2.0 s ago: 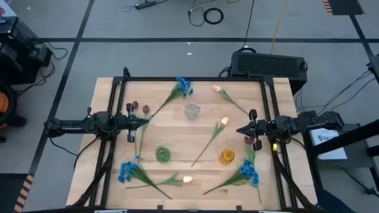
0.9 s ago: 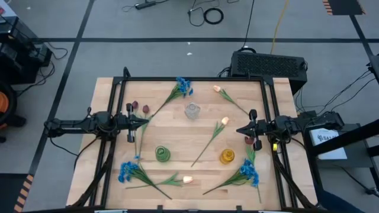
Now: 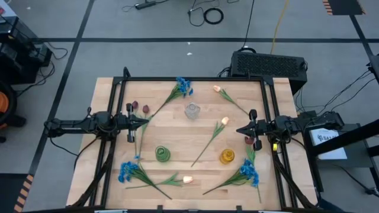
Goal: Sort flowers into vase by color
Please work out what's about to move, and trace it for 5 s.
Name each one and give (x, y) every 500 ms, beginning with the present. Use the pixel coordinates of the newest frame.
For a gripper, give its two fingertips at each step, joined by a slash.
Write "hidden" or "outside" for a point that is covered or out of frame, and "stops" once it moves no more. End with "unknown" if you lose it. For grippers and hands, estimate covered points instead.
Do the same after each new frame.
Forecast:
robot's left gripper: (149, 122)/(149, 122) (149, 122)/(149, 122) (149, 122)/(149, 122) (149, 122)/(149, 122) (149, 122)/(149, 122) (149, 122)/(149, 122) (149, 122)/(149, 122) (149, 122)/(149, 122) (149, 122)/(149, 122) (148, 121)/(148, 121) (148, 104)/(148, 105)
robot's right gripper: (236, 131)/(236, 131) (236, 131)/(236, 131) (236, 131)/(236, 131) (236, 131)/(236, 131) (236, 131)/(236, 131) (236, 131)/(236, 131) (239, 125)/(239, 125) (247, 100)/(247, 100) (237, 96)/(237, 96) (223, 110)/(223, 110) (221, 116)/(221, 116)

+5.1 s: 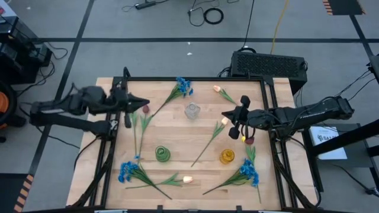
robot's left gripper: (151, 100)/(151, 101) (169, 125)/(169, 126) (166, 130)/(166, 130) (159, 127)/(158, 128) (157, 131)/(157, 132) (159, 130)/(159, 131) stops
robot's right gripper: (222, 113)/(222, 113) (224, 113)/(224, 113) (227, 112)/(227, 112) (227, 112)/(227, 112) (228, 107)/(228, 107) (231, 104)/(231, 104) (235, 102)/(236, 101) (233, 103)/(237, 101) (233, 105)/(237, 101) (234, 106)/(238, 102) (234, 108)/(238, 104)

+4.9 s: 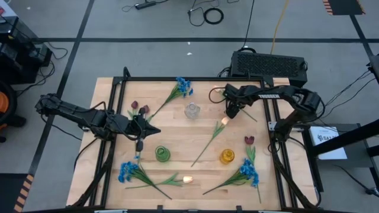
peach tulip: (231, 101) (231, 102) (231, 102) (228, 95) (226, 87) (222, 82) (212, 87) (206, 90) (201, 93) (200, 95) (200, 96)
robot's left gripper: (161, 131)/(161, 131) (161, 131)/(161, 132) (161, 131)/(161, 132) (161, 131)/(161, 132) (161, 130)/(161, 130) (165, 130)/(165, 131) (167, 117)/(167, 118) (170, 104)/(172, 110) (186, 105)/(187, 114) (196, 102)/(198, 115) (197, 102)/(199, 112)
robot's right gripper: (234, 108)/(238, 104) (235, 108)/(236, 106) (237, 107)/(237, 107) (231, 99)/(231, 99) (226, 89)/(226, 89) (220, 92)/(220, 92) (207, 98)/(207, 98) (199, 99)/(199, 99) (197, 104)/(197, 104) stops

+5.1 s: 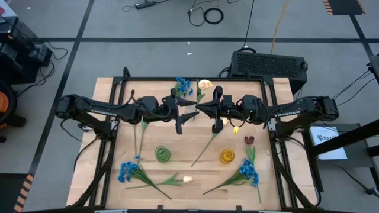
peach tulip: (200, 96) (199, 96) (198, 97) (189, 95) (180, 92) (176, 77) (187, 79) (193, 83) (183, 86) (187, 90) (188, 92)
robot's left gripper: (197, 102)/(199, 112) (197, 103)/(198, 108) (198, 107)/(198, 107) (197, 108)/(197, 109) (184, 99)/(184, 99) (182, 84)/(182, 84) (191, 88)/(191, 89) (195, 93)/(195, 93) (188, 94)/(188, 95) (189, 96)/(189, 96) (190, 97)/(190, 98)
robot's right gripper: (196, 106)/(196, 106) (196, 106)/(196, 106) (196, 107)/(196, 106) (196, 110)/(196, 103) (208, 109)/(209, 98) (208, 126)/(208, 115) (208, 127)/(208, 115) (209, 128)/(209, 117) (209, 131)/(209, 120) (209, 128)/(209, 117) (209, 128)/(209, 117)

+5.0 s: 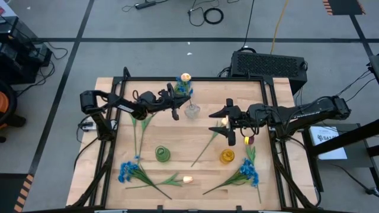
peach tulip: (188, 92) (190, 95) (189, 97) (188, 98) (184, 97) (181, 100) stops
robot's left gripper: (190, 97)/(190, 98) (192, 101)/(192, 101) (188, 102)/(188, 102) (189, 104)/(189, 105) (188, 100)/(189, 105) (187, 100)/(188, 104) (182, 103)/(183, 108) (167, 111)/(168, 116) (163, 121)/(163, 126) (162, 125)/(162, 130) (162, 125)/(162, 130)
robot's right gripper: (209, 128)/(209, 117) (209, 128)/(209, 117) (209, 129)/(209, 118) (209, 129)/(209, 117) (209, 129)/(209, 118) (209, 129)/(209, 118) (209, 129)/(209, 118) (203, 124)/(207, 116) (211, 126)/(216, 120) (208, 129)/(216, 127) (210, 131)/(219, 129)

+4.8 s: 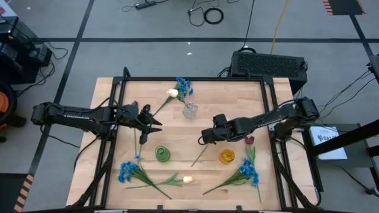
peach tulip: (213, 137) (213, 137) (213, 137) (214, 137) (216, 136) (219, 135) (220, 135) (210, 122) (208, 103) (209, 82) (226, 84)
robot's right gripper: (209, 132)/(217, 130) (211, 130)/(221, 130) (214, 128)/(224, 129) (213, 130)/(222, 131) (218, 128)/(223, 128) (220, 126)/(222, 126) (218, 124)/(219, 123) (205, 110)/(206, 110) (203, 93)/(204, 93) (204, 73)/(204, 73) (224, 78)/(225, 77)

